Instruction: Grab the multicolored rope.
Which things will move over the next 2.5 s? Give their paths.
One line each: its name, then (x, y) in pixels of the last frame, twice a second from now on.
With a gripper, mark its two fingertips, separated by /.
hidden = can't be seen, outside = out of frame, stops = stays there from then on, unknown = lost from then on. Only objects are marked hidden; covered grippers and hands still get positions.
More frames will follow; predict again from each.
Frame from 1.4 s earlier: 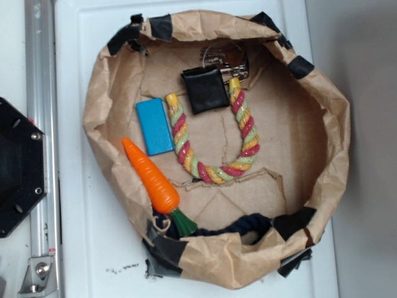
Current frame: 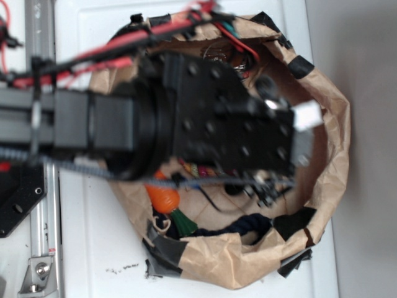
multicolored twisted rope: (213, 135) (213, 135) (216, 137) (224, 129) (233, 122) (241, 114)
robot's right gripper: (221, 126)/(249, 180) (214, 130)/(238, 181) (233, 156)/(256, 208) (242, 158)/(260, 196) (224, 149)/(233, 174) (213, 114)/(219, 149)

